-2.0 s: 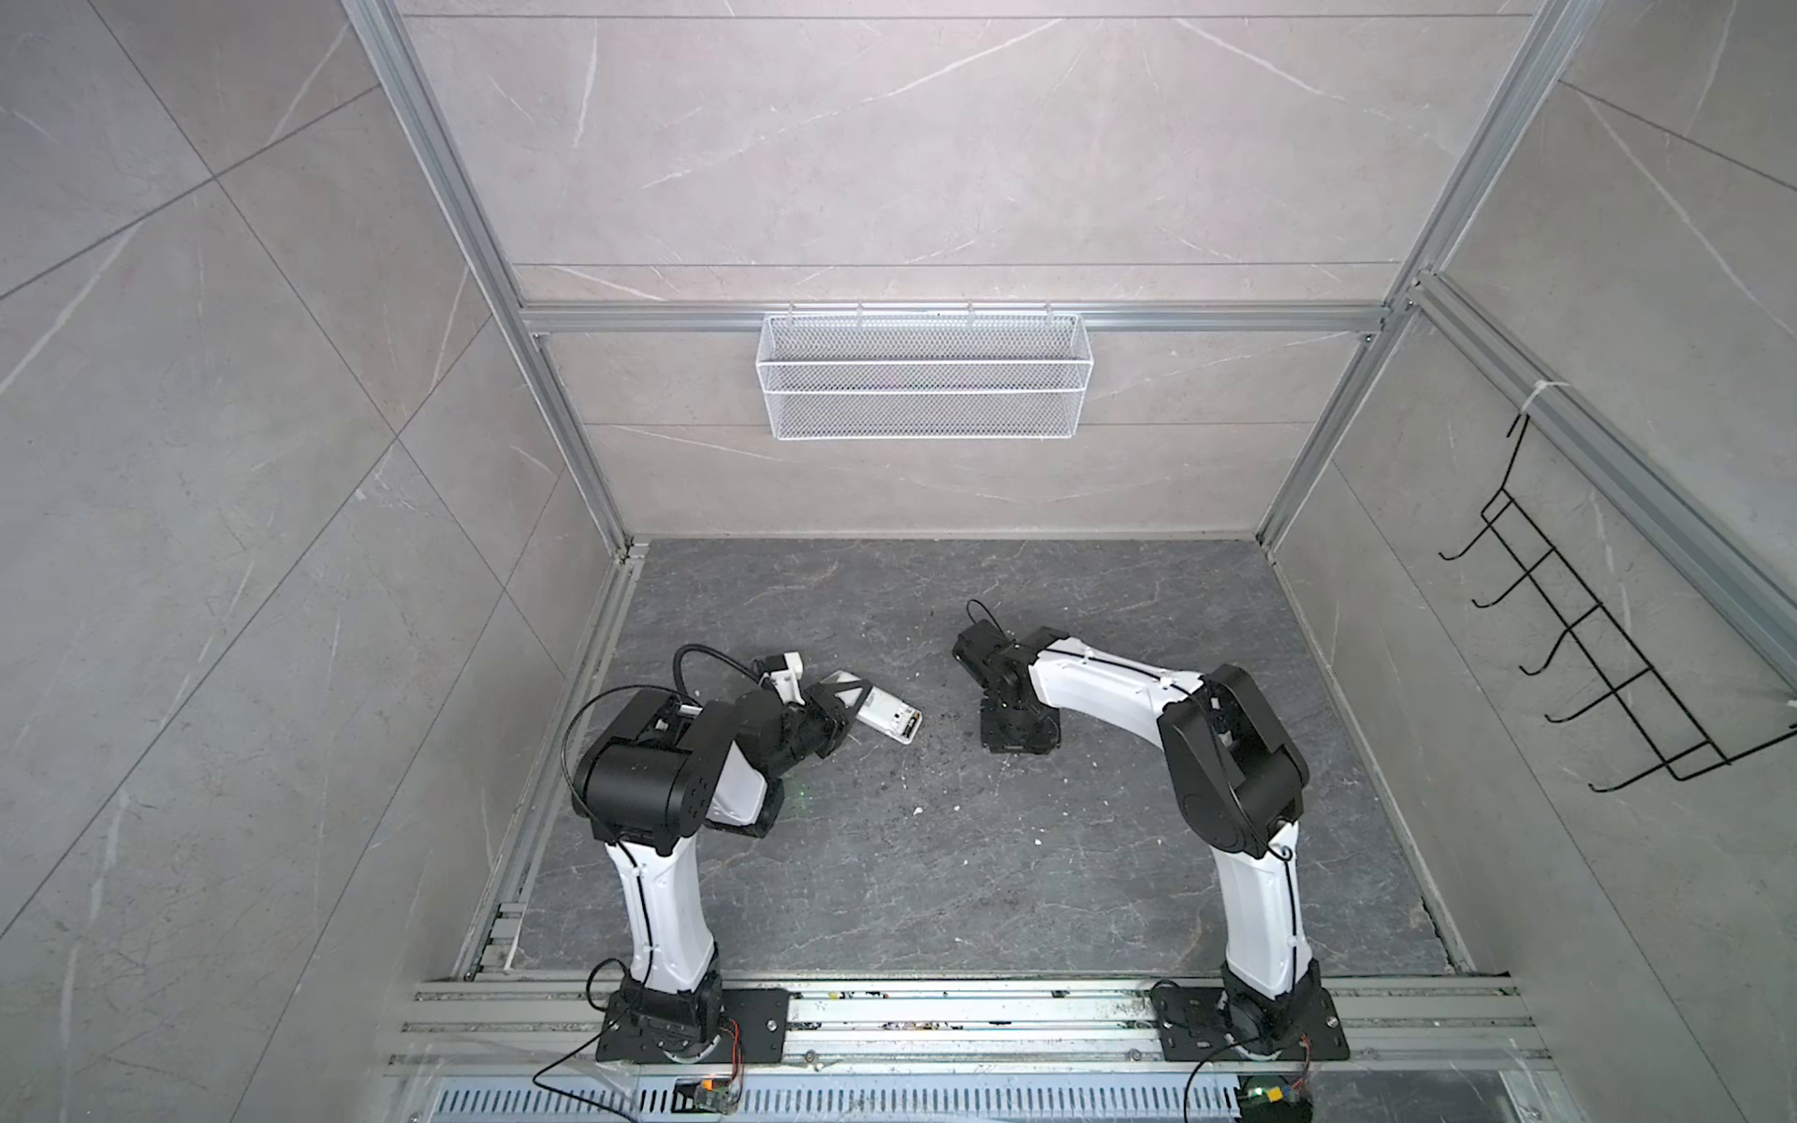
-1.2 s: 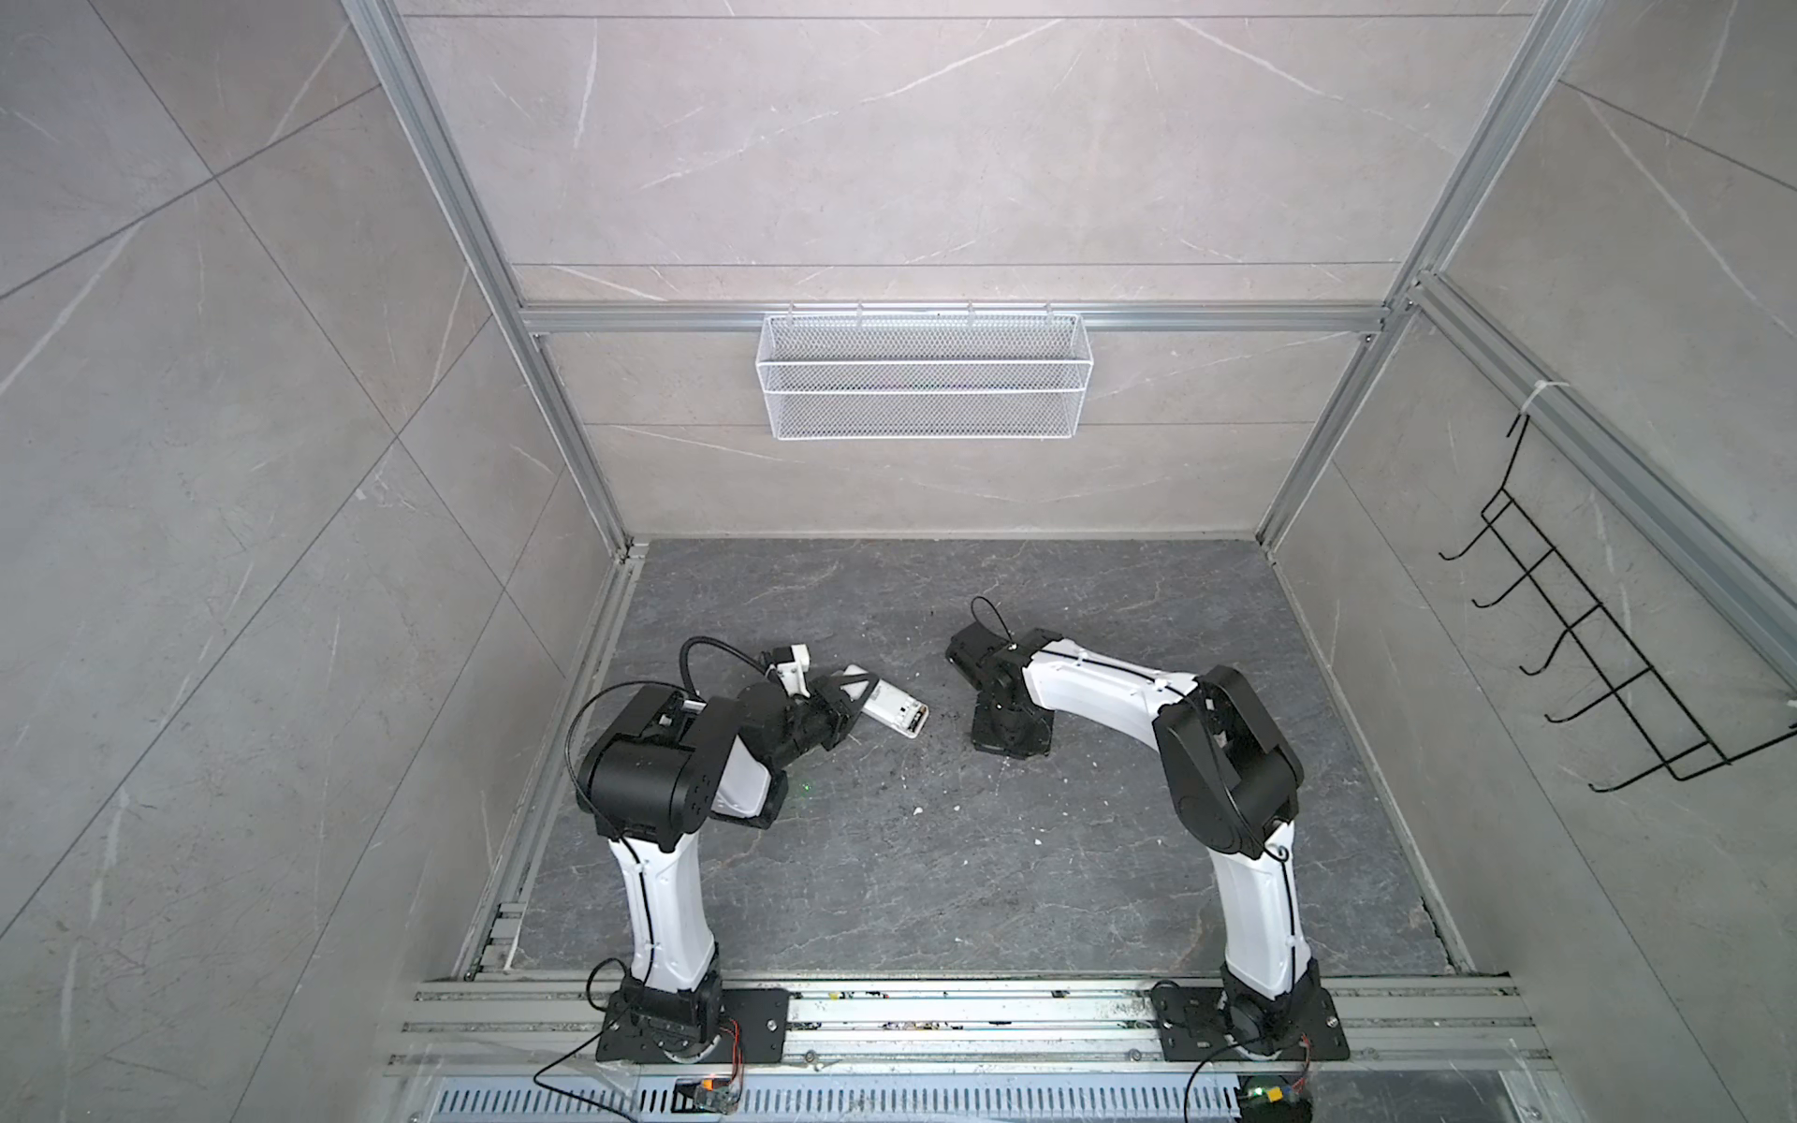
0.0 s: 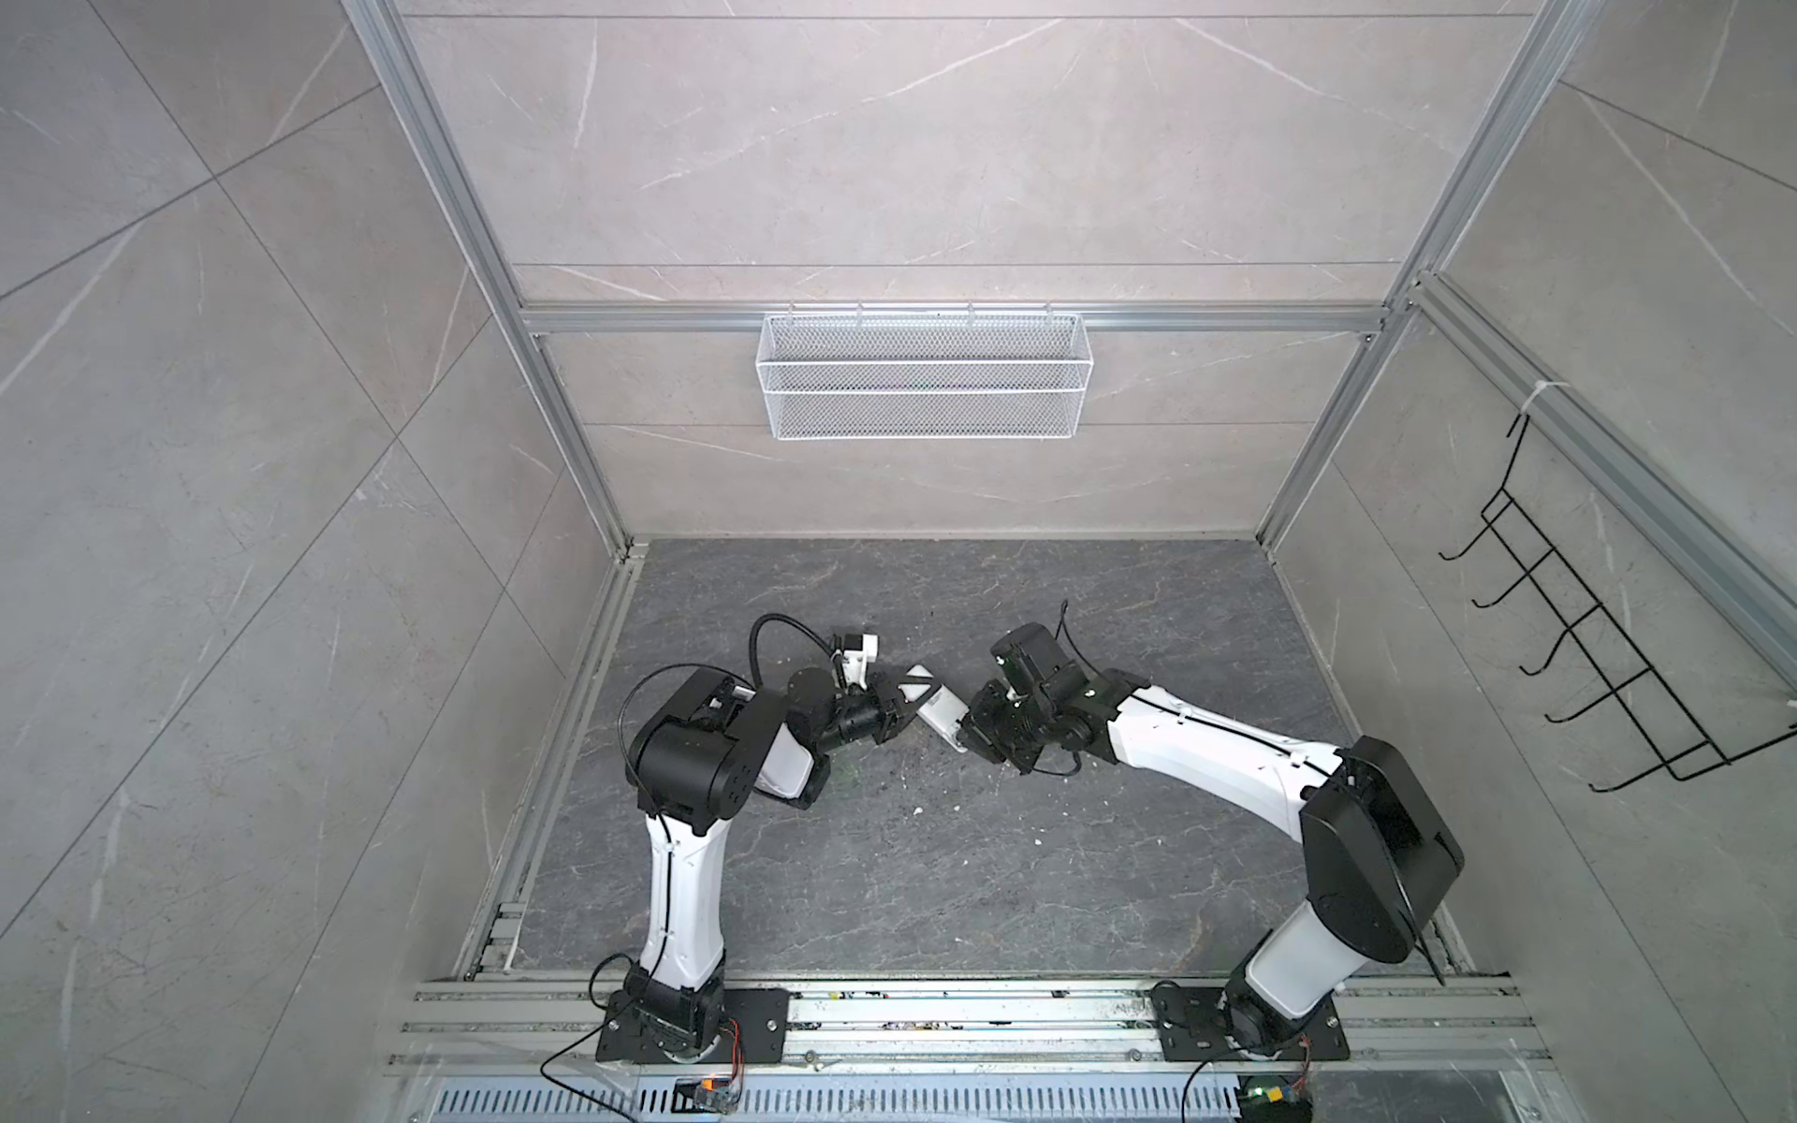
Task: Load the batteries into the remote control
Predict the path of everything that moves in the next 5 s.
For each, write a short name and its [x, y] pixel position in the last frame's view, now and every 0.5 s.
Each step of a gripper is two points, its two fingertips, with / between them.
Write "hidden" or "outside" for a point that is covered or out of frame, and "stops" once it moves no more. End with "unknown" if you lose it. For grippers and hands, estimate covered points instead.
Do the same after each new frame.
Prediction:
robot's right gripper: [960, 737]/[963, 740] [962, 731]/[965, 734] [954, 723]/[956, 727] [962, 727]/[964, 730] [960, 724]/[962, 728] [958, 718]/[966, 731] [959, 713]/[967, 727] [975, 715]/[984, 728] [987, 687]/[1000, 697] [997, 751]/[1013, 764] [983, 757]/[997, 771]

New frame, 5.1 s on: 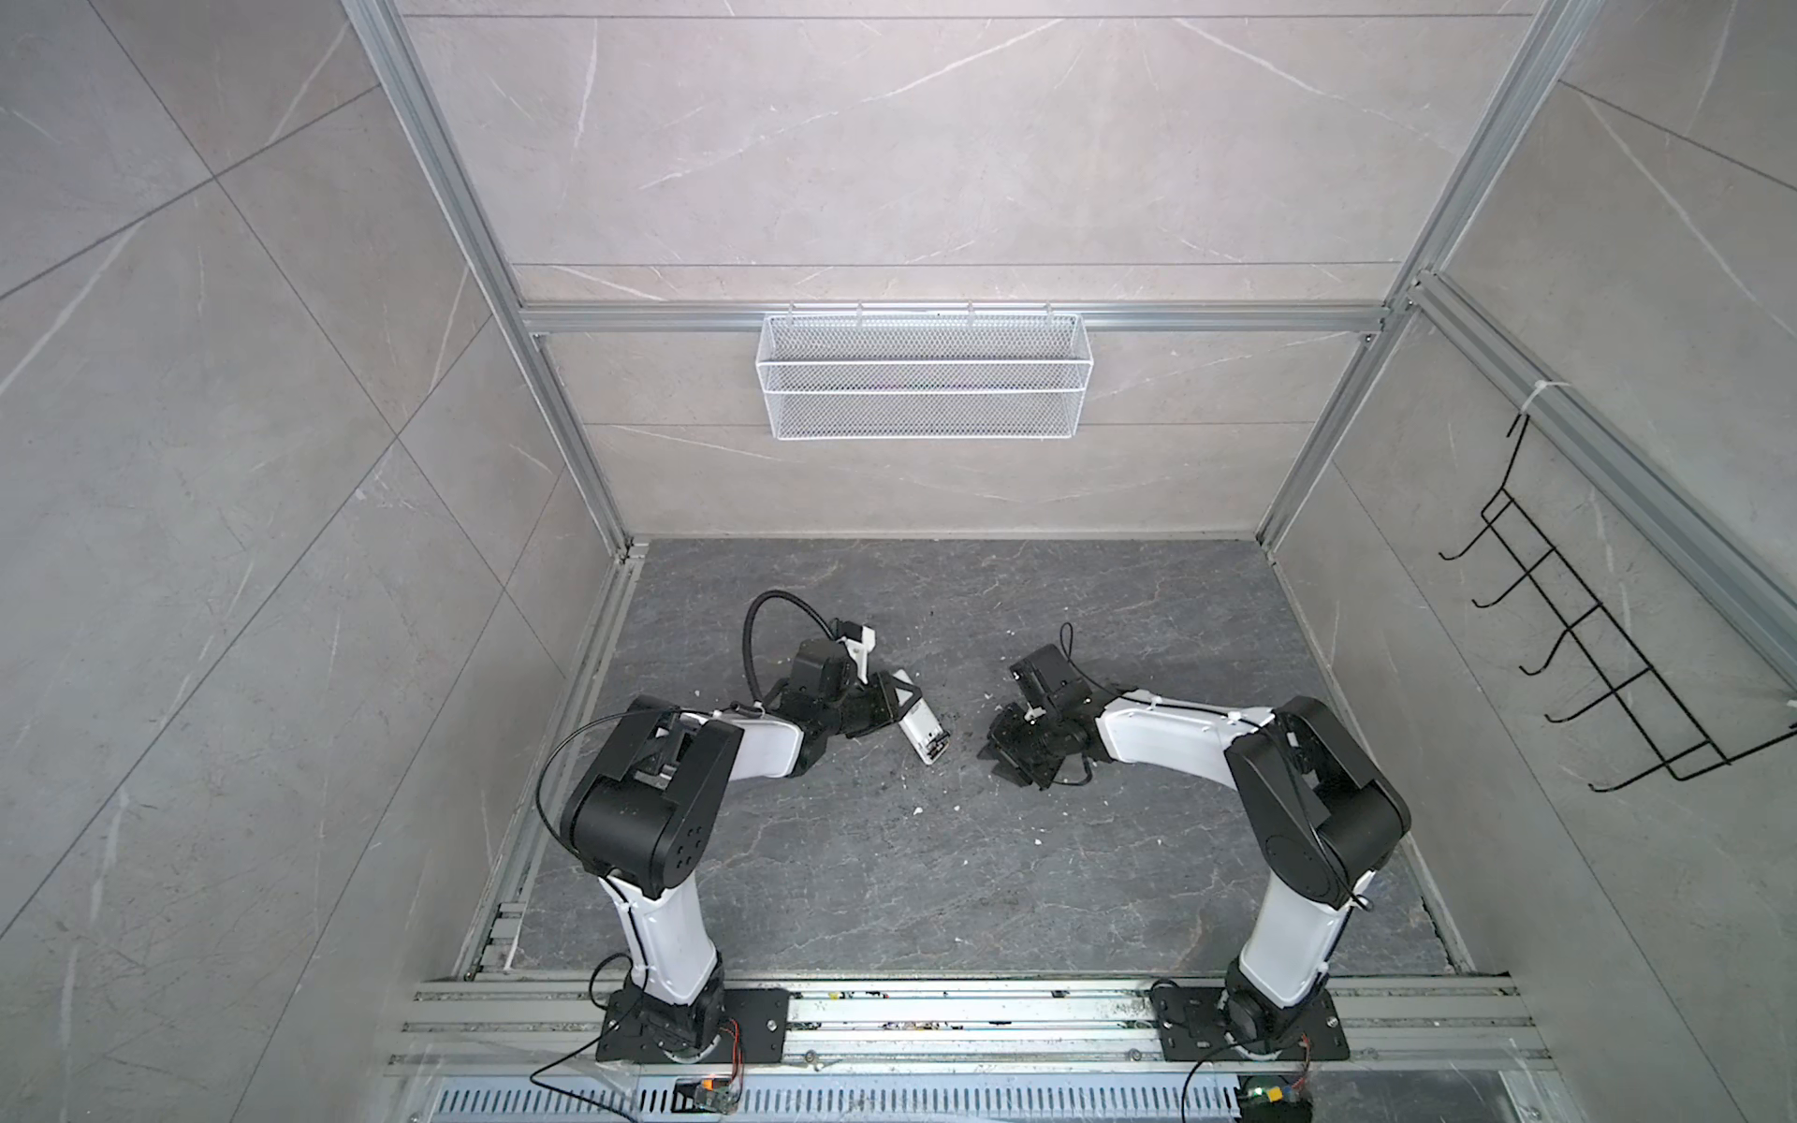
white remote control: [915, 716] [915, 713] [904, 710] [910, 707] [920, 705] [914, 705] [831, 707] [799, 709] stops
small dark battery: [932, 744] [927, 741] hidden hidden [941, 736] [933, 736] [856, 732] [828, 732] stops
robot's left gripper: [913, 699]/[920, 695] [908, 693]/[917, 692] [898, 689]/[907, 688] [904, 691]/[912, 689] [914, 686]/[921, 684] [914, 684]/[921, 681] [792, 673]/[798, 667] [784, 698]/[791, 691] stops
robot's right gripper: [979, 755]/[993, 770] [956, 758]/[969, 772] [946, 762]/[958, 773] [1000, 759]/[1019, 769] [1009, 777]/[1024, 786] [1005, 775]/[1019, 784] [918, 704]/[940, 718] [886, 687]/[909, 699] [896, 699]/[920, 710] [901, 699]/[920, 707] [909, 707]/[917, 711]

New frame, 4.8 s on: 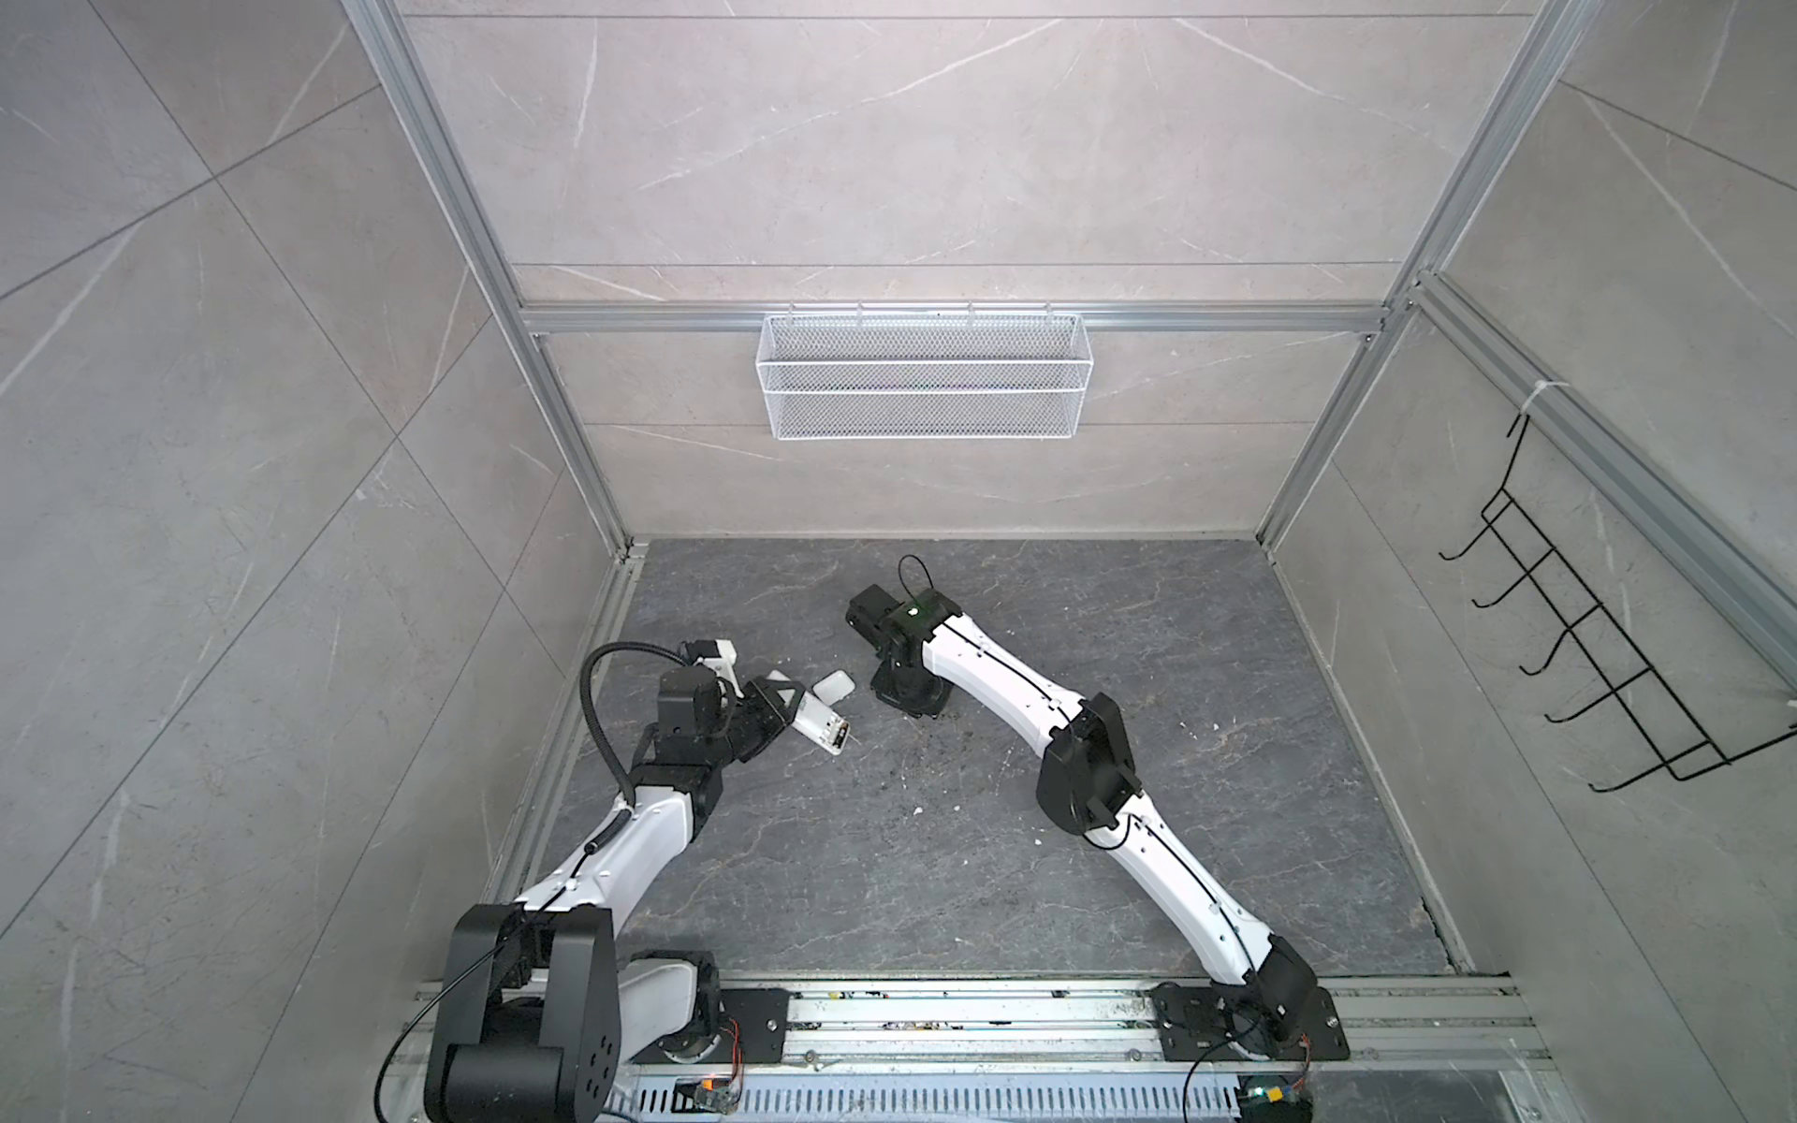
white remote control: [809, 713] [816, 709] [852, 693] [903, 677] [930, 681] stops
small dark battery: [837, 736] [844, 732] [879, 716] [927, 701] [952, 706] stops
robot's left gripper: [794, 695]/[800, 689] [801, 691]/[807, 685] [832, 674]/[836, 668] [908, 662]/[910, 657] [926, 664]/[928, 658] stops
robot's right gripper: [908, 707]/[917, 711] [913, 707]/[919, 710] [976, 719]/[982, 723] [973, 704]/[978, 711] [958, 700]/[964, 707] [946, 699]/[951, 707] stops

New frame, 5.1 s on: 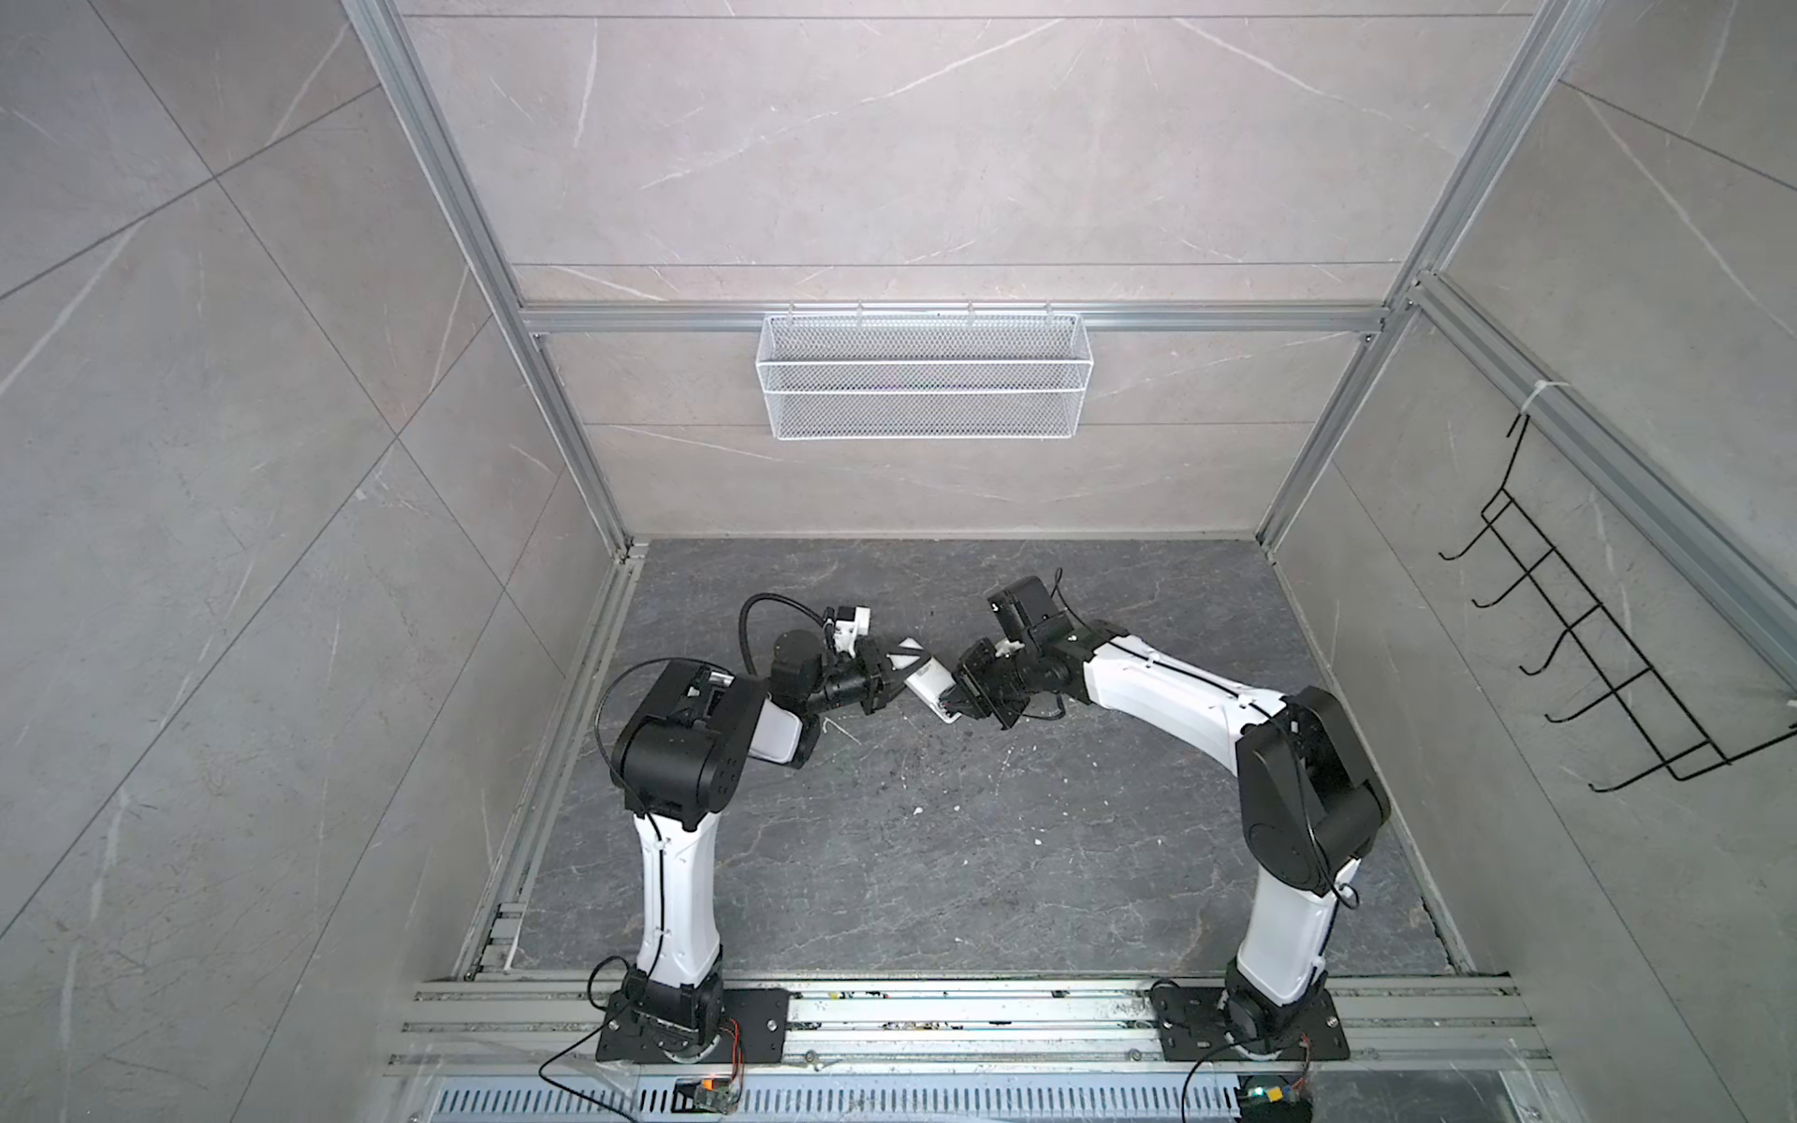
robot's right gripper: [942, 700]/[946, 705] [937, 695]/[941, 700] [936, 693]/[939, 697] [930, 685]/[932, 690] [929, 688]/[932, 693] [933, 690]/[936, 695] [931, 687]/[937, 699] [931, 683]/[938, 699] [936, 649]/[953, 667] [943, 684]/[997, 688] [912, 684]/[962, 682]

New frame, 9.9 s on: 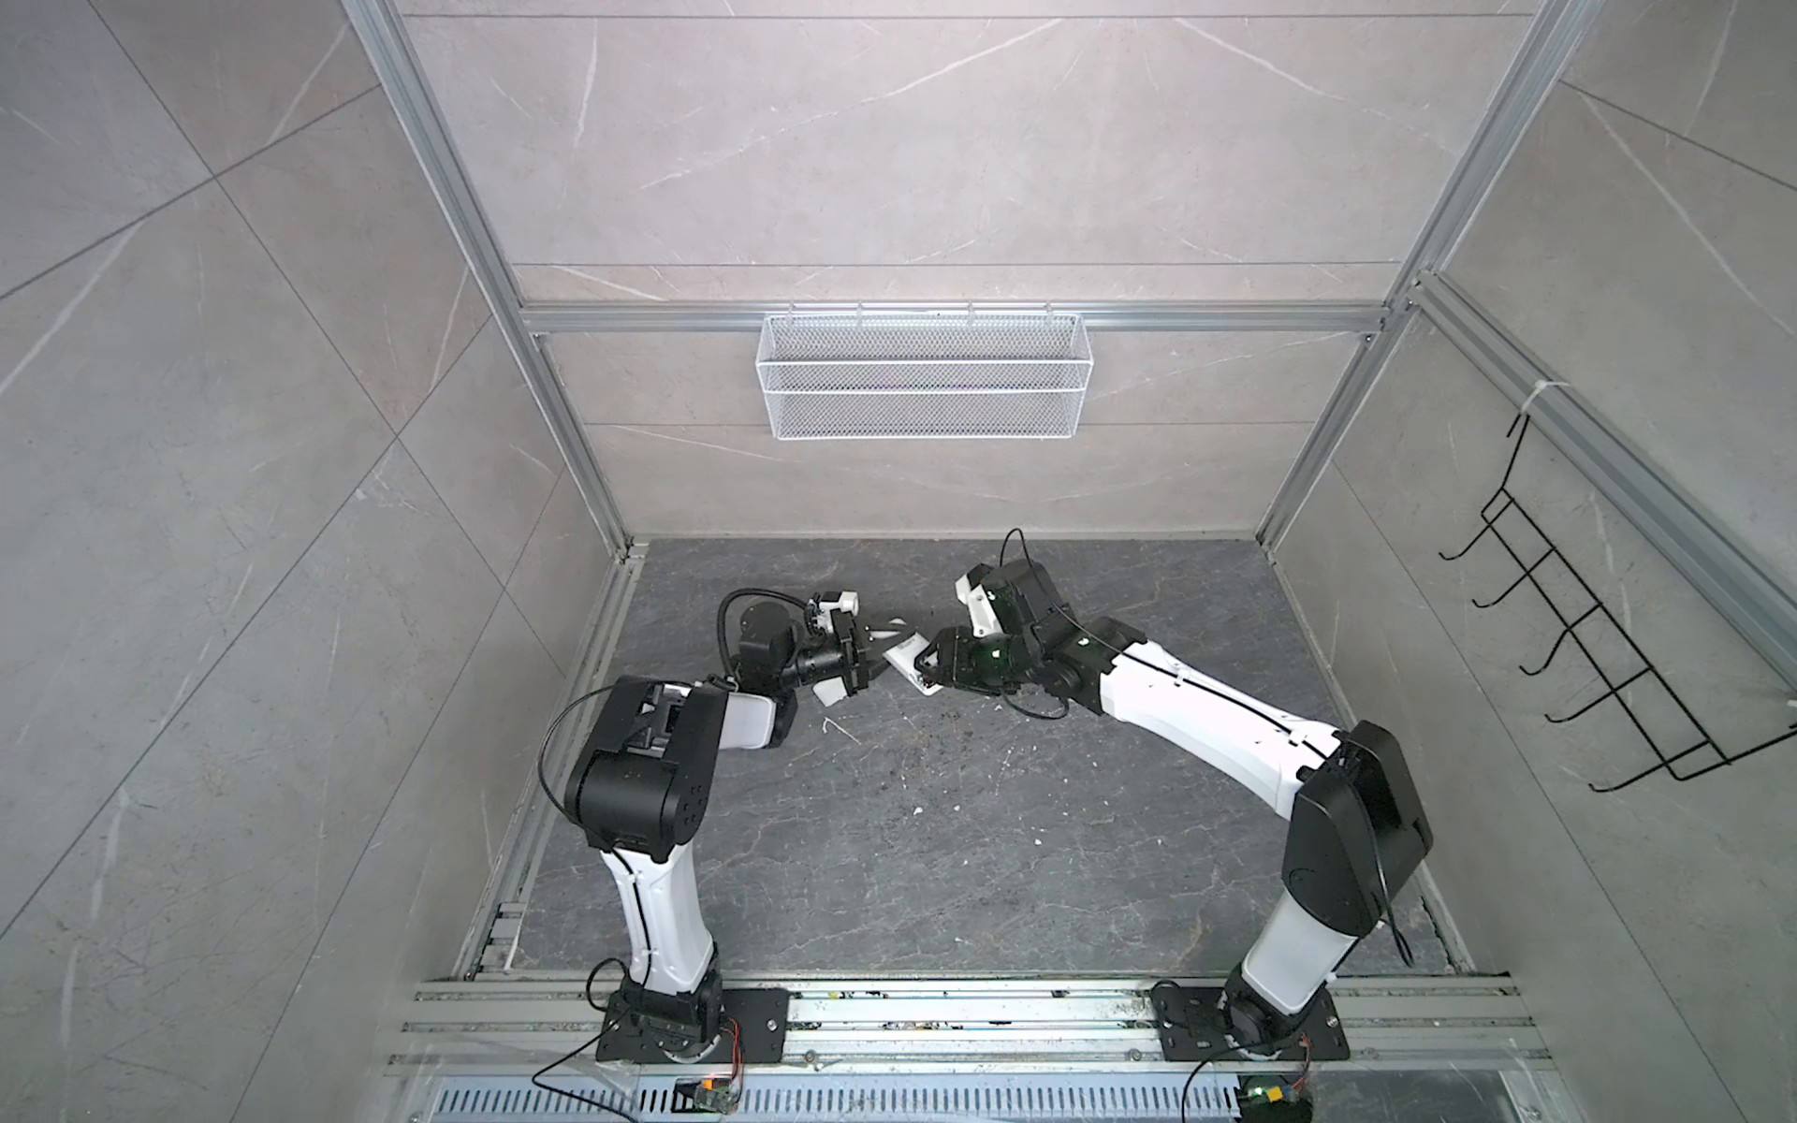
white remote control: [910, 660] [907, 655] [911, 645] [906, 635] [901, 629] [901, 629] [901, 628] [902, 626] [903, 624] [904, 623] [890, 625]
small dark battery: [929, 677] [927, 672] [931, 662] [927, 649] [924, 640] stops
small dark battery: [932, 668] [930, 664] [934, 654] [930, 640] [927, 632] stops
robot's left gripper: [916, 642]/[916, 633] [913, 637]/[912, 628] [915, 626]/[914, 618] [895, 617]/[893, 609] stops
robot's right gripper: [916, 665]/[942, 671] [916, 660]/[941, 666] [904, 645]/[942, 664] [924, 624]/[947, 658] [923, 627]/[935, 650] [919, 629]/[929, 646] [919, 632]/[925, 642] [919, 627]/[922, 634] [931, 615]/[944, 640] [923, 625]/[930, 638] [922, 626]/[929, 638]

